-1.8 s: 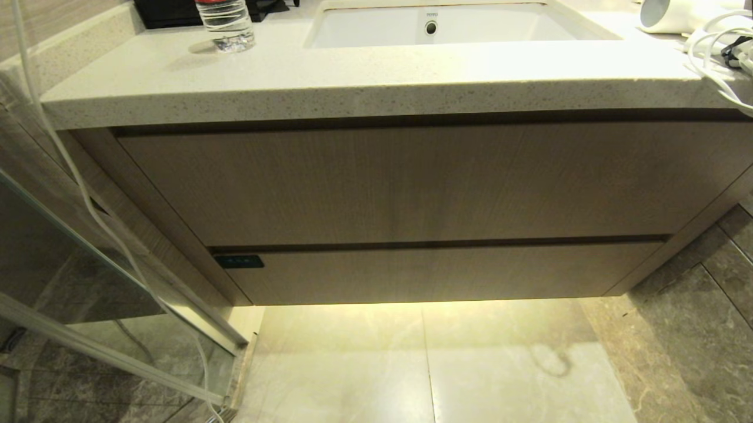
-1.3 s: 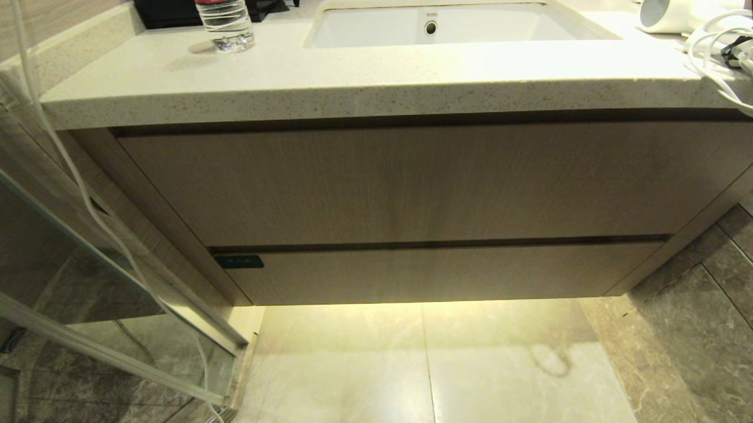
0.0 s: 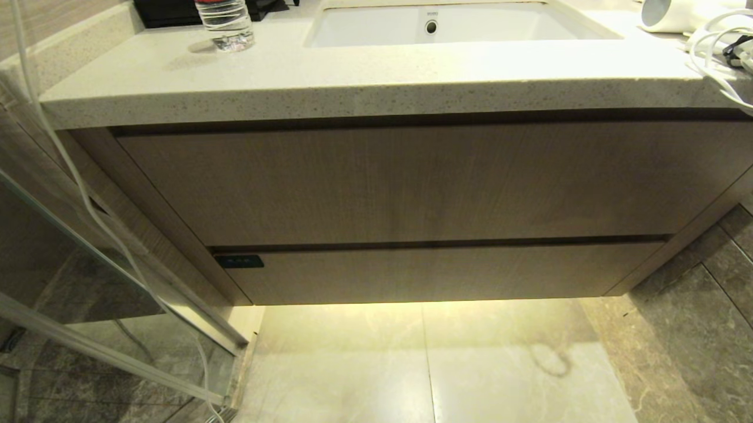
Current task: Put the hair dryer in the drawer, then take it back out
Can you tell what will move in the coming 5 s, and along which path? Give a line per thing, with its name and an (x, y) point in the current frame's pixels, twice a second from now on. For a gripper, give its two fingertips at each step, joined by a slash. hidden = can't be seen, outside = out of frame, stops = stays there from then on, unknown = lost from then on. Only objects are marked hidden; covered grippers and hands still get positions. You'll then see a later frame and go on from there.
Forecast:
robot's right gripper: outside (695, 328)/(694, 326) (556, 295)/(555, 293) (492, 253)/(492, 252) (506, 283)/(506, 282) (519, 299)/(518, 297) (505, 321)/(503, 309) (476, 326)/(474, 282) (447, 313)/(451, 261) (450, 308)/(455, 256) (439, 301)/(445, 251)

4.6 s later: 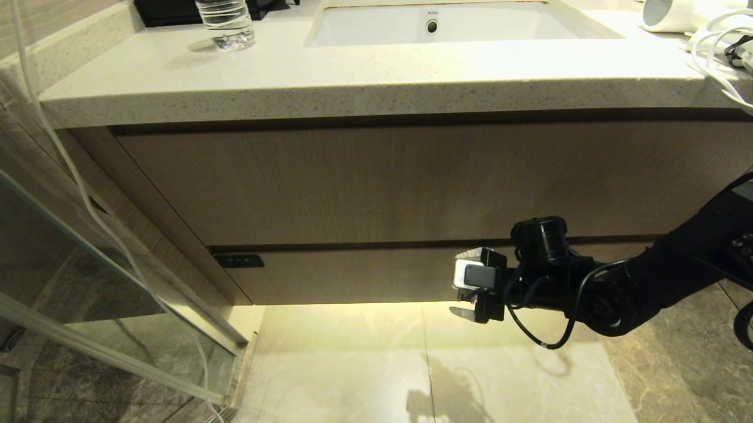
wooden drawer: (437, 273) (437, 273) (437, 273) (437, 273) (437, 273) (437, 273) (438, 278) (441, 297) (446, 317) (451, 338) (453, 349)
robot's right gripper: (449, 309)/(454, 257) (439, 297)/(446, 247) (447, 292)/(453, 244) (450, 291)/(456, 244) (449, 286)/(456, 240) (452, 292)/(458, 246) (459, 313)/(461, 266) (468, 326)/(467, 277) (520, 333)/(507, 273) (622, 371)/(601, 284) (666, 312)/(665, 259)

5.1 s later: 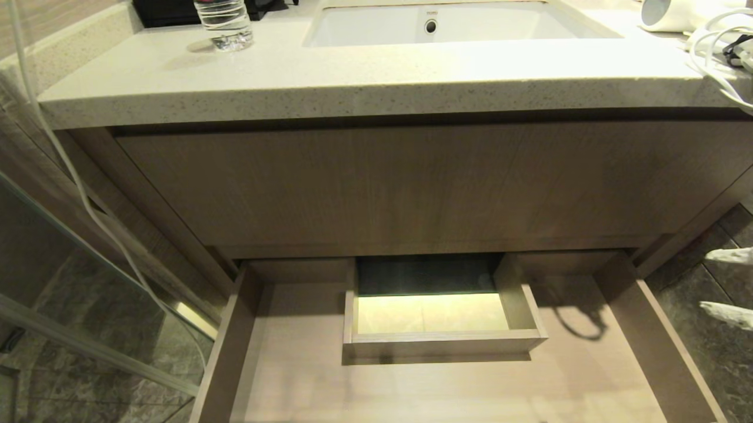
robot's right gripper: (693, 299)/(695, 255) outside outside outside outside outside outside outside outside outside outside

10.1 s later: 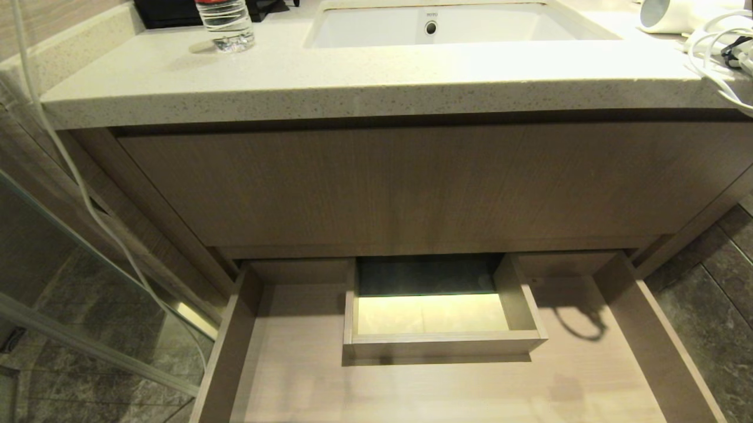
wooden drawer: (453, 351) (453, 352) (448, 356) (444, 361) (441, 366) (437, 371) (432, 374) (433, 378) (436, 386) (439, 393) (441, 396)

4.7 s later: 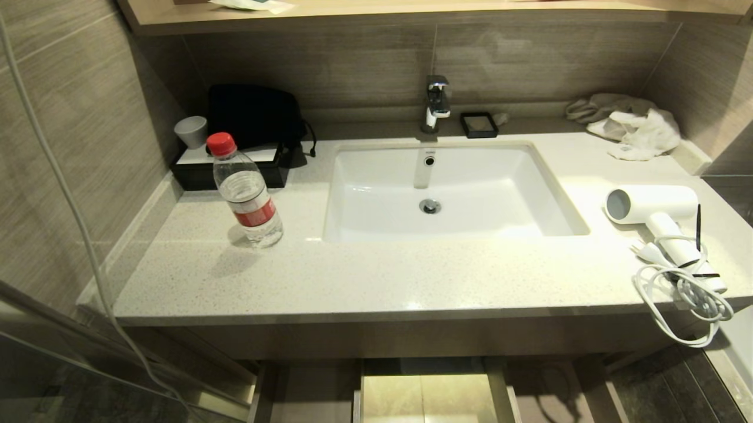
robot's right gripper: outside outside outside outside outside outside outside (704, 267)/(751, 252) (673, 265)/(727, 251) (653, 262)/(708, 247) (644, 256)/(700, 242)

